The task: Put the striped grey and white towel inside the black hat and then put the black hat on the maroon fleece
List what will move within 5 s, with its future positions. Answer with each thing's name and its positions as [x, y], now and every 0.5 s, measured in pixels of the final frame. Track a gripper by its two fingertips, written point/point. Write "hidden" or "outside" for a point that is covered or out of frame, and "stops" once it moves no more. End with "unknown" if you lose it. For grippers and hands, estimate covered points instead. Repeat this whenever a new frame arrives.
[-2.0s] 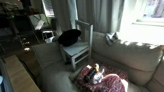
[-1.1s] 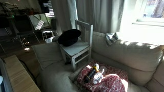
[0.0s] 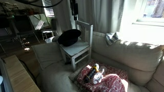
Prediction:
striped grey and white towel: [114, 38] [114, 38] [114, 38] [114, 38] [114, 38] [114, 38] [114, 38] [114, 38] [114, 38] [115, 38] [117, 34]
gripper: [76, 20]/[73, 16] [85, 23]/[84, 18] [98, 31]/[99, 25] [103, 33]/[104, 26] [104, 36]/[104, 29] [107, 39]/[106, 31] [109, 38]/[108, 30] [113, 42]/[111, 34] [113, 44]/[111, 37] [113, 40]/[113, 37] [116, 32]/[116, 31]

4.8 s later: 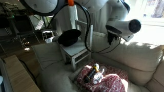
striped grey and white towel: [115, 37] [118, 32] [117, 31] [113, 31] [105, 27] [92, 16] [84, 12] [76, 14] [64, 20] [62, 25] [65, 29]
gripper: [114, 35]/[114, 35] [119, 27]/[119, 27] [116, 23]/[116, 23] [110, 21]/[110, 21] [105, 17]/[105, 16] outside outside outside [60, 5]/[60, 4] [58, 14]/[58, 14] [64, 18]/[64, 18]

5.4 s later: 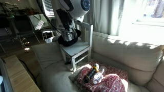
striped grey and white towel: [67, 32] [67, 35] [67, 35] [68, 36] [69, 36] [70, 37] [74, 41] [79, 47] [79, 48] stops
black hat: [69, 38] [69, 38] [69, 38] [69, 38] [70, 38] [70, 38] [72, 40] [75, 43] stops
gripper: [65, 21]/[64, 20] [63, 26]/[63, 25] [65, 28]/[65, 28] [69, 31]/[68, 29] [74, 32]/[70, 26] [77, 30]/[73, 25] [81, 33]/[77, 27] [72, 40]/[70, 31] [72, 41]/[70, 32] [74, 41]/[72, 33] [73, 42]/[72, 35]

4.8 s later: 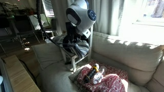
striped grey and white towel: [80, 49] [80, 49] [80, 50] [80, 49] [84, 48] [90, 47] [101, 47] [103, 48] [109, 53] [112, 61] [112, 66]
black hat: [76, 44] [76, 44] [76, 44] [76, 43] [79, 42] [84, 41] [93, 40] [94, 41] [99, 46] [102, 54] [101, 61]
gripper: [73, 42]/[72, 34] [74, 44]/[72, 36] [73, 43]/[71, 40] [71, 40]/[71, 40] [74, 38]/[74, 38] [79, 37]/[78, 37] [87, 37]/[87, 37] [88, 37]/[88, 37] [93, 43]/[93, 42] [95, 51]/[95, 51] [95, 59]/[94, 59]

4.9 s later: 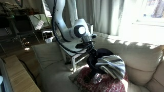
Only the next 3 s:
black hat: [101, 61] [101, 64] [104, 64] stops
gripper: [95, 58]/[94, 58] [95, 63]/[94, 63] [99, 60]/[94, 60] [99, 57]/[91, 58] [103, 51]/[94, 52] [111, 42]/[98, 41] [112, 31]/[98, 30]

